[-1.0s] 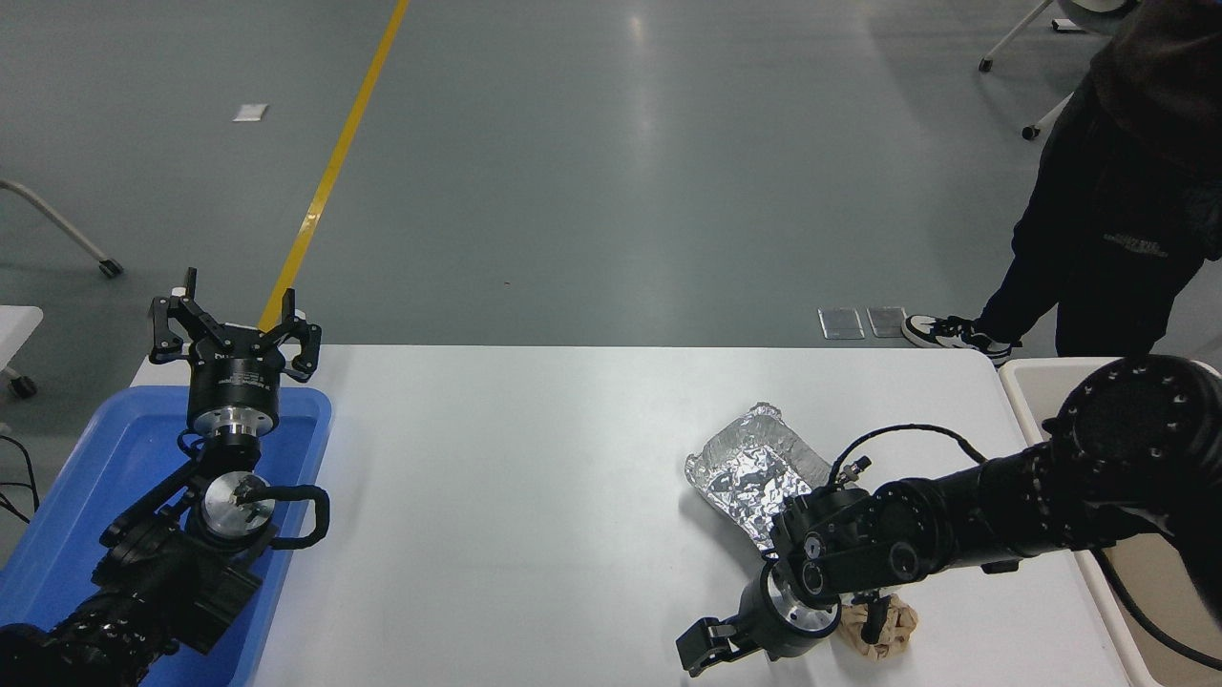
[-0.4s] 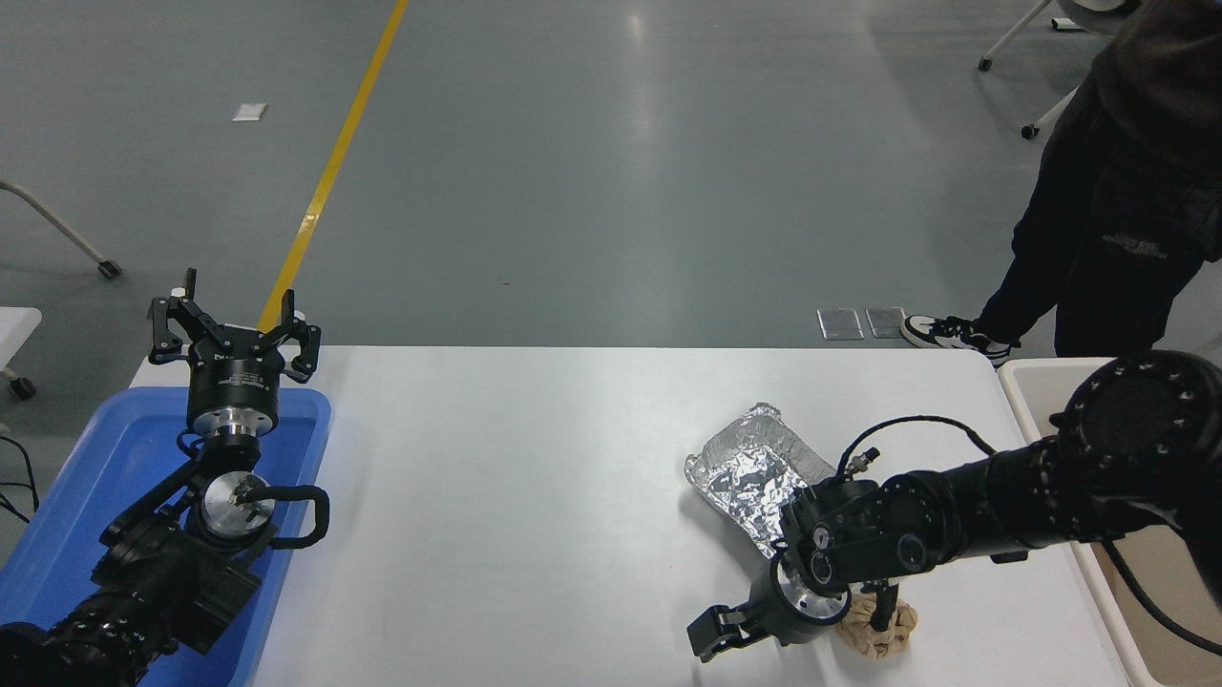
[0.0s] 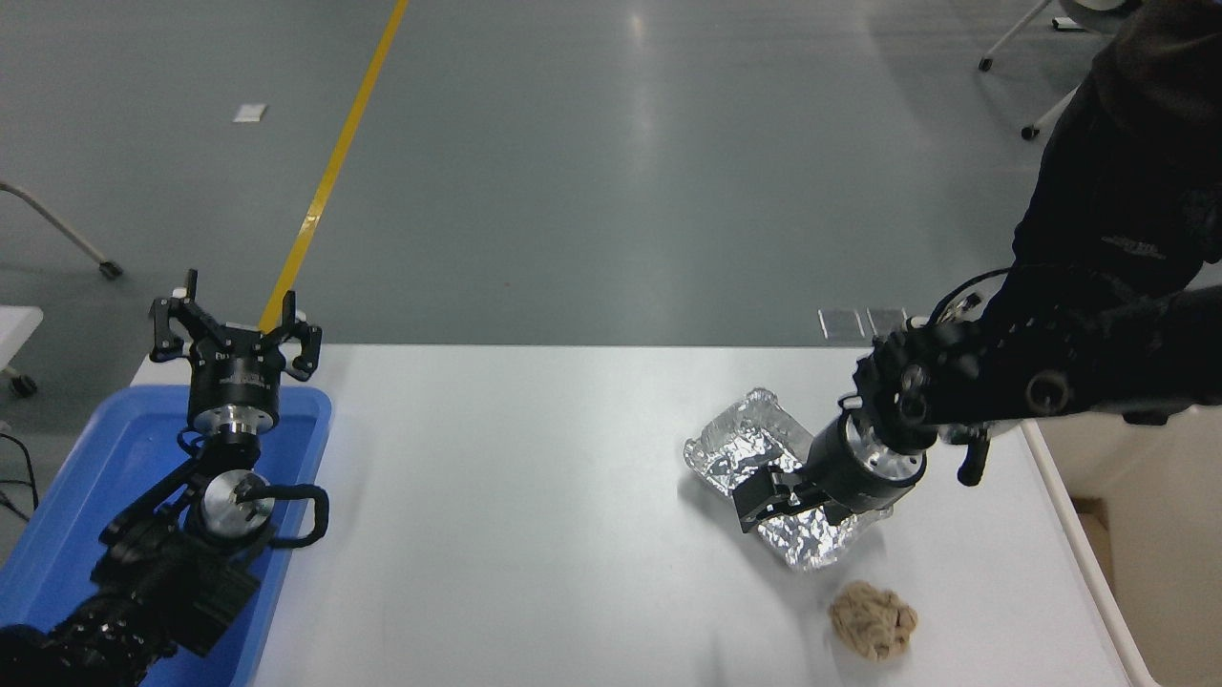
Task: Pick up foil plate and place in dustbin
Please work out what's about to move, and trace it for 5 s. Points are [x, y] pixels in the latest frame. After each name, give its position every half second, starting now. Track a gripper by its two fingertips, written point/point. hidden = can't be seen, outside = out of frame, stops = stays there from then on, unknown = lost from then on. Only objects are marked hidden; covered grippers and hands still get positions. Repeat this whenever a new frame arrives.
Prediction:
crumpled aluminium foil plate: [785, 483] [785, 483] [785, 483] [785, 483] [785, 483] [784, 483] [783, 483] [775, 485] [773, 485] [899, 403] [996, 310]
right gripper: [737, 502]/[747, 529] [803, 345]/[805, 380] [860, 271]/[864, 305] [857, 302]/[863, 326] [833, 371]/[836, 387] [801, 450]/[807, 465] [777, 473]/[785, 490] [785, 466]/[787, 483] [792, 473]/[794, 489] [928, 378]/[932, 395] [1033, 253]/[1037, 275]

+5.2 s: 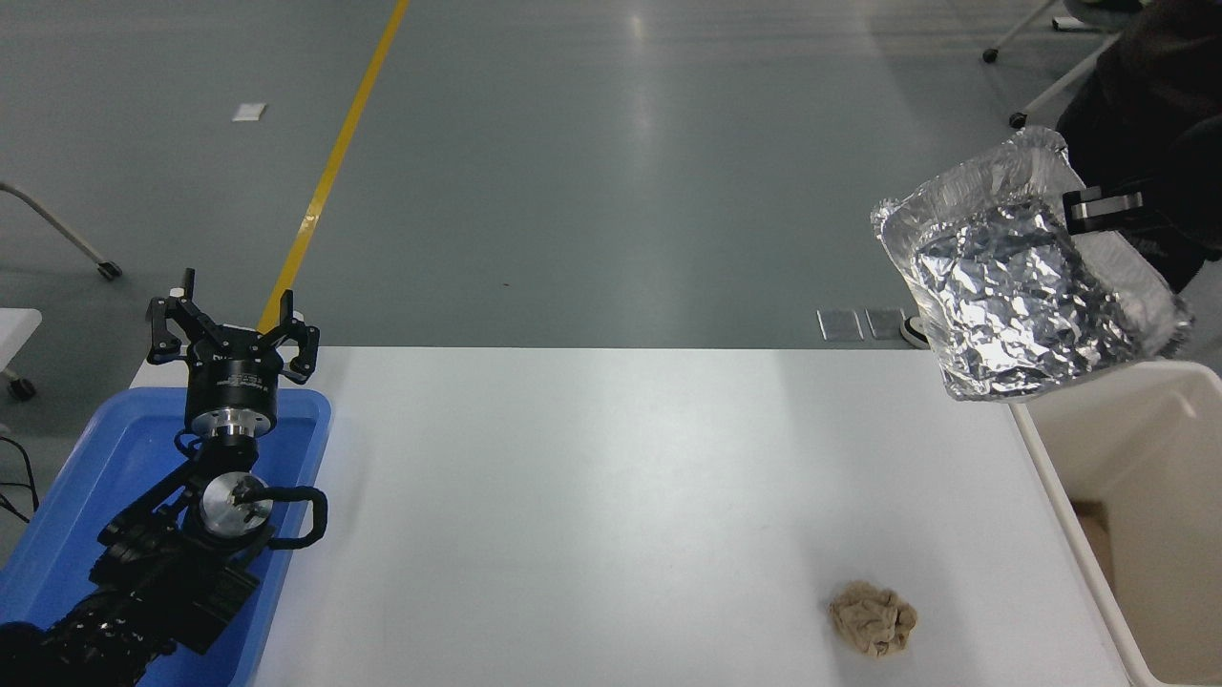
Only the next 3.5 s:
crumpled aluminium foil plate: [1025, 273] [1118, 243] [1206, 355] [1197, 452] [1174, 521] hidden hidden hidden
right gripper: [1065, 200]/[1069, 225] [1194, 168]/[1196, 193] outside outside [1208, 496]/[1200, 510] [1172, 453]/[1165, 469] [1081, 366]/[1078, 388] [852, 357]/[857, 393]

